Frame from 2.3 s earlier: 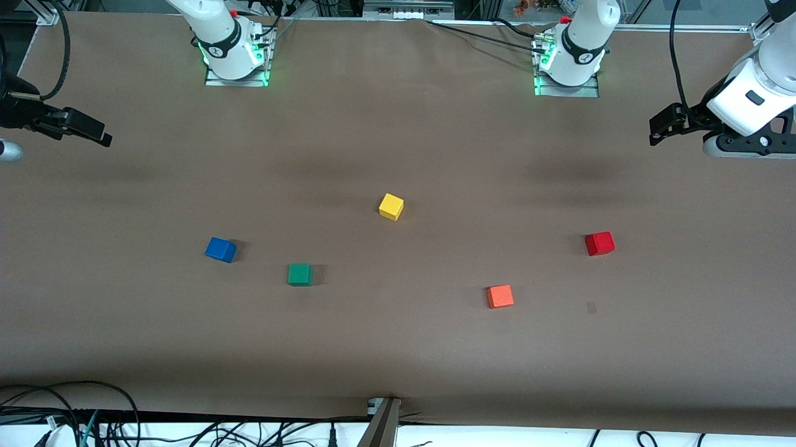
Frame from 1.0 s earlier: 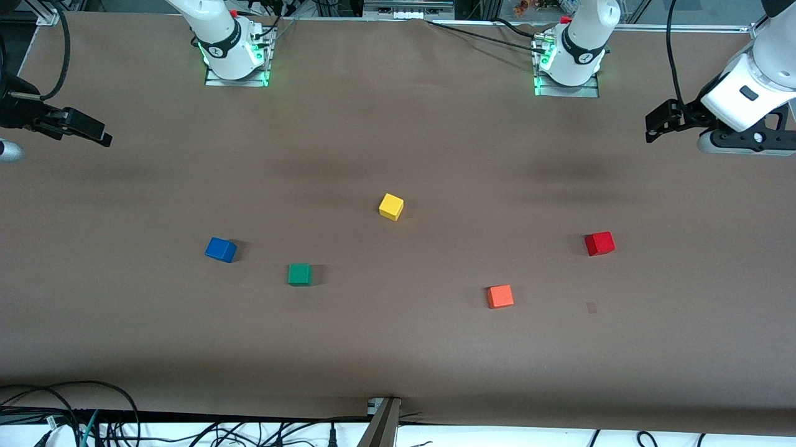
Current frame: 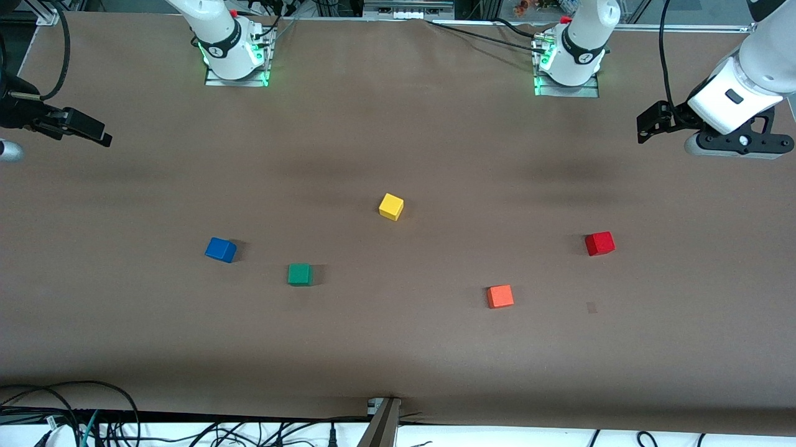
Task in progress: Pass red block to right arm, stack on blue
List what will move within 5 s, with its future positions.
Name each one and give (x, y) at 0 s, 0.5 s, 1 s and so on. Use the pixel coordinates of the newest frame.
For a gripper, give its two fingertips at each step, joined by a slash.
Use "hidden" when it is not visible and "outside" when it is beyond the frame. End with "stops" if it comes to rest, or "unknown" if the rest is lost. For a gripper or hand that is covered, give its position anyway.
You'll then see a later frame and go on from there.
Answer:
red block: (599, 243) (599, 243) (599, 243) (599, 243) (599, 243) (599, 243) (599, 243) (600, 244) (603, 249) (559, 254) (495, 252)
robot's left gripper: (640, 138)/(690, 142) (638, 142)/(687, 145) (633, 159)/(680, 162) (631, 175)/(676, 177) (621, 191)/(663, 192) (603, 217)/(640, 218) (588, 242)/(621, 242) (586, 243)/(616, 243) (594, 245)/(613, 248) (583, 257)/(602, 267) (491, 241)/(506, 256)

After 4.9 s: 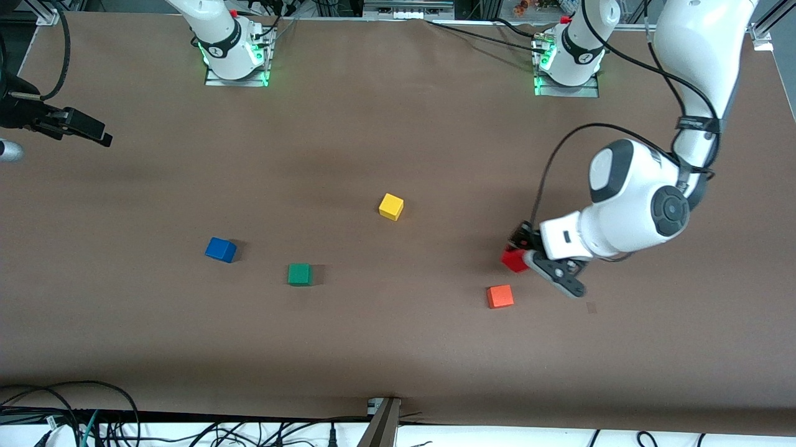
red block: (515, 258) (419, 226) (334, 175) (284, 140) (276, 135) (270, 132) (271, 133) (271, 134) (272, 133) (268, 140) (254, 159)
robot's left gripper: (509, 248)/(527, 262) (419, 212)/(430, 234) (321, 161)/(325, 189) (283, 119)/(282, 152) (273, 108)/(271, 141) (272, 117)/(270, 148) (271, 117)/(269, 149) (271, 117)/(269, 149) (274, 113)/(272, 157) (311, 154)/(314, 209) (407, 204)/(409, 258)
robot's right gripper: (64, 136)/(108, 142) (68, 133)/(112, 139) (104, 124)/(141, 126) (175, 116)/(192, 113) (190, 121)/(180, 118) (224, 134)/(210, 135) (268, 144)/(260, 146) (286, 138)/(282, 139) (287, 138)/(284, 138) (285, 140)/(286, 140) (258, 165)/(271, 165)

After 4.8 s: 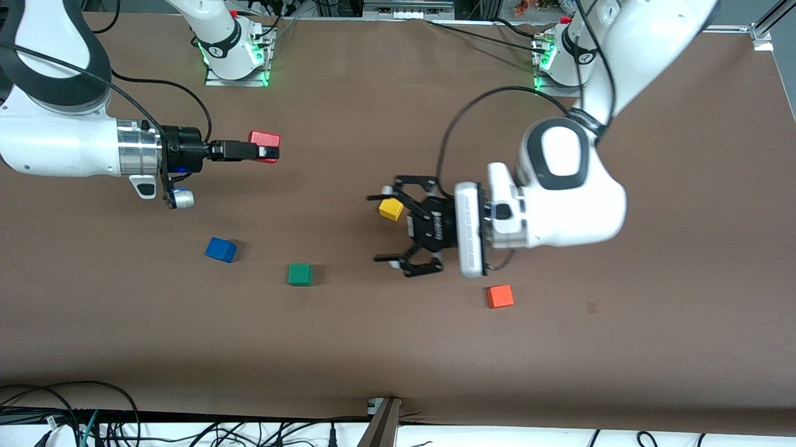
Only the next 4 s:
red block: (264, 147) (238, 182) (229, 221) (221, 234) (210, 237) stops
robot's left gripper: (370, 199)/(375, 255) (483, 215)/(481, 265) (570, 213)/(585, 256) (639, 172)/(674, 211) (680, 128)/(728, 163) (685, 128)/(740, 156) (704, 97)/(769, 121) (723, 81)/(787, 95) (666, 140)/(720, 149)
robot's right gripper: (269, 154)/(278, 153) (237, 187)/(254, 186) (222, 230)/(244, 223) (204, 253)/(225, 244) (203, 252)/(222, 242) (195, 254)/(226, 238) (183, 246)/(219, 231) (155, 190)/(198, 186) (98, 155)/(146, 154)

